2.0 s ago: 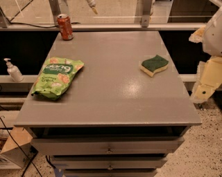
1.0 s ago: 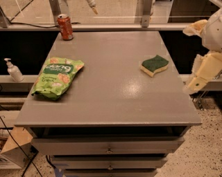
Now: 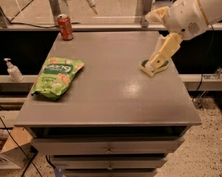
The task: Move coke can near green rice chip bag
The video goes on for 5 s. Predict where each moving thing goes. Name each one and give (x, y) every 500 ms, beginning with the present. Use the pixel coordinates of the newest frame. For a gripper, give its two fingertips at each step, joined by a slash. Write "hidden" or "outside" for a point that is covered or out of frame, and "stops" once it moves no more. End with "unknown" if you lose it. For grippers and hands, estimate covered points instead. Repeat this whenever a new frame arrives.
robot gripper with yellow fingers: (148, 67)/(147, 17) (136, 65)/(140, 19) (116, 54)/(127, 16) (99, 48)/(114, 16) (94, 47)/(110, 16) (91, 46)/(107, 17) (83, 44)/(101, 18) (75, 40)/(93, 19) (67, 38)/(85, 20) (59, 37)/(76, 20) (55, 36)/(72, 20)

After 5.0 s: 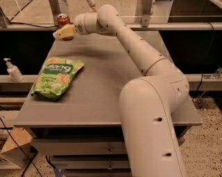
red coke can: (65, 27) (65, 27) (65, 27) (65, 27) (65, 27) (64, 27) (61, 28) (62, 24) (65, 19) (70, 21) (73, 31)
robot gripper with yellow fingers: (55, 36)/(72, 20) (55, 36)/(71, 21) (54, 37)/(69, 21) (53, 36)/(68, 21) (52, 34)/(66, 21) (53, 32)/(64, 22) (55, 28)/(62, 23) (55, 24)/(63, 18) (59, 21)/(67, 11) (65, 25)/(72, 11) (69, 34)/(75, 20)

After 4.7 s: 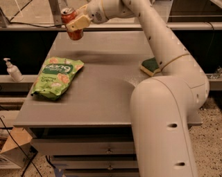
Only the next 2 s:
red coke can: (72, 24) (73, 35) (76, 41) (80, 46) (84, 50)
robot gripper with yellow fingers: (68, 27)/(74, 13) (70, 38)/(76, 24) (73, 44)/(79, 30) (76, 48)/(82, 35) (79, 53)/(85, 39)

